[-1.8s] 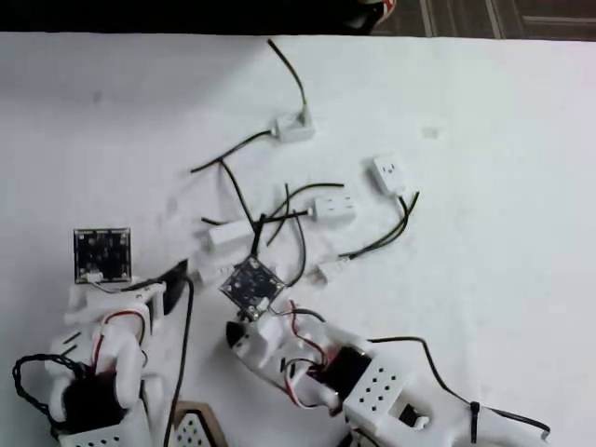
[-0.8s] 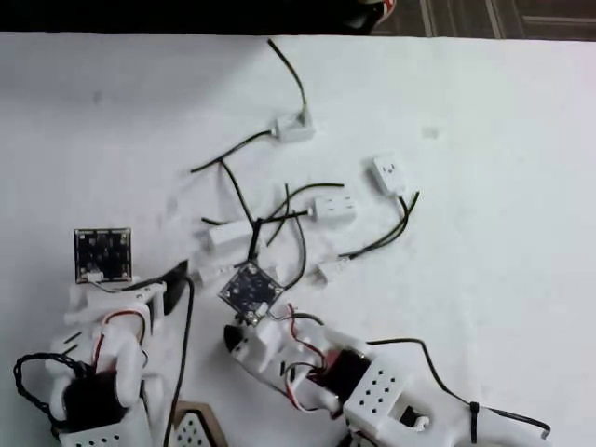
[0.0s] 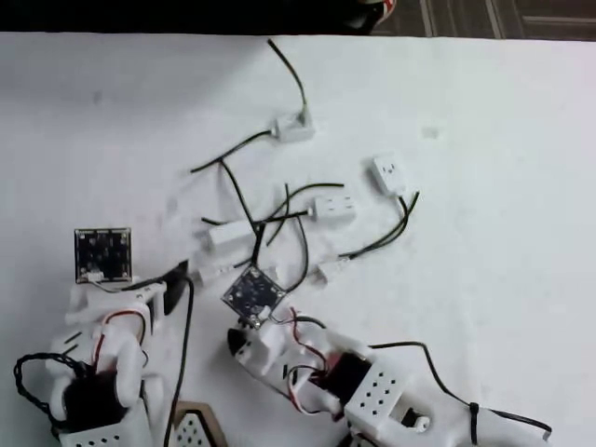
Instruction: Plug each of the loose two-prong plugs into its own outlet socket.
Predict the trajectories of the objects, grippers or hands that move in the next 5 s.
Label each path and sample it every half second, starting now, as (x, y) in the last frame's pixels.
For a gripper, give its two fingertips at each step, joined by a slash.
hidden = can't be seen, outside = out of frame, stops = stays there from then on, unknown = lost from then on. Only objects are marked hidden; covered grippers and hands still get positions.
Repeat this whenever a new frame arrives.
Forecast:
white socket with black cord: hidden (251, 309) hidden hidden hidden hidden hidden hidden (233, 312) hidden hidden
white plug with black cord: (247, 310) (226, 310) (239, 306) (239, 304) (237, 298) (236, 292) (231, 295) (225, 298) (218, 302) (210, 305) (210, 305)
right gripper: (231, 331)/(243, 323) (225, 333)/(237, 325) (230, 326)/(242, 319) (230, 324)/(243, 317) (229, 318)/(241, 311) (227, 314)/(239, 306) (226, 319)/(238, 309) (219, 317)/(231, 307) (212, 317)/(225, 306) (207, 318)/(220, 306) (207, 318)/(220, 306)

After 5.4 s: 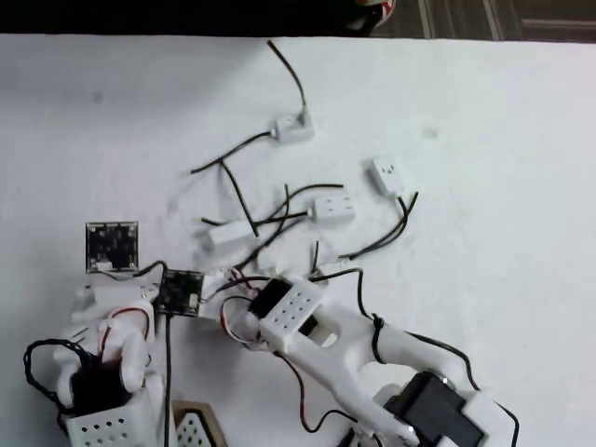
white socket with black cord: hidden (223, 315) (223, 315) (223, 315) (223, 315) (224, 314) (224, 297) (259, 267) (296, 218) (323, 158) (340, 145)
white plug with black cord: (210, 305) (204, 311) (203, 314) (202, 316) (202, 316) (202, 314) (198, 298) (235, 271) (277, 225) (306, 169) (319, 158)
white plug with black cord: (331, 269) (331, 269) (331, 269) (331, 269) (331, 269) (331, 269) (332, 270) hidden hidden (377, 311) (377, 311)
left gripper: (128, 268)/(191, 271) (126, 268)/(189, 270) (115, 268)/(180, 264) (104, 267)/(170, 257) (91, 268)/(157, 254) (75, 270)/(141, 253) stops
right gripper: (207, 318)/(220, 306) (210, 319)/(226, 300) (236, 310)/(256, 285) (260, 301)/(286, 272) (249, 313)/(275, 282) (235, 326)/(249, 296) (228, 309)/(238, 282) (256, 268)/(273, 254) (291, 213)/(313, 207) (318, 159)/(341, 152) (329, 136)/(367, 128)

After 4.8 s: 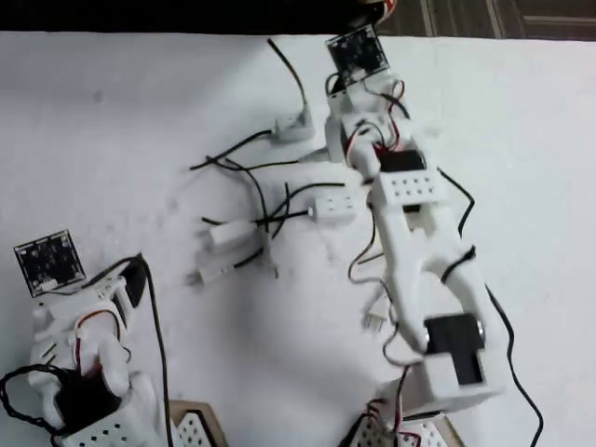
white plug with black cord: (269, 256) (269, 256) (269, 256) (269, 256) (270, 256) (272, 256) (272, 257) (277, 249) (285, 234) (295, 247) (280, 279)
left gripper: (75, 270)/(141, 253) (75, 270)/(141, 253) (75, 270)/(141, 253) (75, 270)/(141, 253) (75, 270)/(141, 253) (75, 270)/(141, 253) (75, 270)/(141, 253) (78, 259)/(148, 243) (83, 240)/(159, 226) (124, 226)/(204, 228) (160, 219)/(238, 231)
right gripper: (332, 149)/(354, 144) (325, 116)/(386, 102) (249, 202)/(293, 170) (238, 256)/(280, 229) (242, 261)/(281, 239) (252, 266)/(280, 252) (257, 264)/(279, 254) (266, 250)/(284, 242) (276, 229)/(293, 222) (284, 243)/(301, 237) (266, 277)/(281, 264)

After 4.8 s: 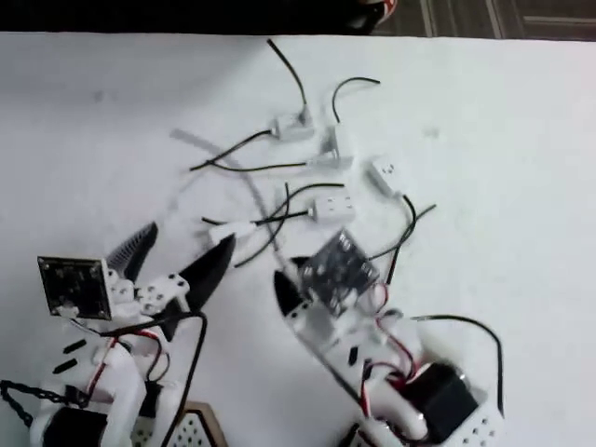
white plug with black cord: (290, 272) (266, 289) (272, 291) (294, 273) (310, 265) (326, 258) (335, 254) stops
left gripper: (155, 222)/(235, 234) (167, 215)/(242, 227) (210, 240)/(282, 274) (167, 225)/(236, 243) (174, 219)/(233, 241) (193, 216)/(240, 247) (207, 210)/(240, 245) (207, 210)/(232, 242) (205, 212)/(234, 251) (208, 218)/(238, 259) (210, 217)/(237, 258)
right gripper: (277, 271)/(292, 259) (250, 286)/(264, 273) (255, 290)/(272, 270) (279, 265)/(294, 256) (296, 254)/(310, 249) (311, 247)/(326, 244) (320, 243)/(335, 240) stops

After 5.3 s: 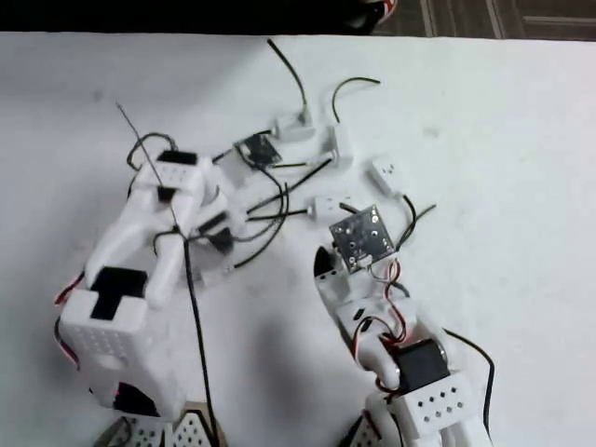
white plug with black cord: (335, 256) (335, 256) (389, 237) (395, 236) (368, 240) (324, 248) (279, 256) (271, 259) (273, 260) (275, 262) (278, 267)
white socket with black cord: (223, 226) (214, 218) (261, 228) (289, 256) (291, 258) (293, 257) (294, 255) (294, 256) (294, 256) (295, 258) (297, 261)
left gripper: (210, 210)/(231, 250) (207, 204)/(221, 236) (250, 215)/(275, 251) (276, 234)/(300, 266) (248, 237)/(274, 267) (200, 243)/(224, 269) (151, 250)/(174, 271) (142, 251)/(164, 272) stops
right gripper: (320, 246)/(335, 242) (320, 246)/(335, 242) (376, 228)/(392, 226) (384, 227)/(399, 227) (357, 234)/(371, 232) (311, 245)/(326, 241) (266, 257)/(281, 249) (258, 259)/(273, 251) (260, 260)/(275, 252) (262, 262)/(278, 255) (268, 271)/(283, 262)

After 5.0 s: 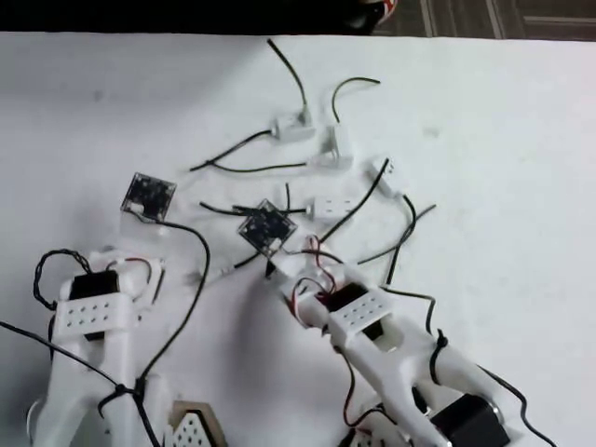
white plug with black cord: (278, 267) (278, 253) (278, 239) (281, 236) (286, 252) (289, 263) (291, 269) (292, 276) stops
white socket with black cord: (297, 261) (300, 260) (304, 259) (307, 259) (311, 260) (313, 262) (312, 265) stops
left gripper: (142, 251)/(164, 272) (143, 253)/(165, 274) (144, 254)/(166, 276) (144, 255)/(167, 277) (144, 255)/(167, 277) (144, 255)/(167, 277) (144, 255)/(167, 277) (144, 255)/(167, 277) (166, 239)/(199, 275) (259, 257)/(281, 299) (289, 256)/(311, 294)
right gripper: (268, 271)/(283, 262) (266, 254)/(282, 245) (265, 237)/(280, 229) (266, 233)/(282, 226) (273, 251)/(288, 243) (279, 265)/(294, 256) (282, 273)/(297, 264) (285, 280)/(300, 271) (304, 253)/(377, 212) (399, 231)/(486, 230) (404, 231)/(490, 232)

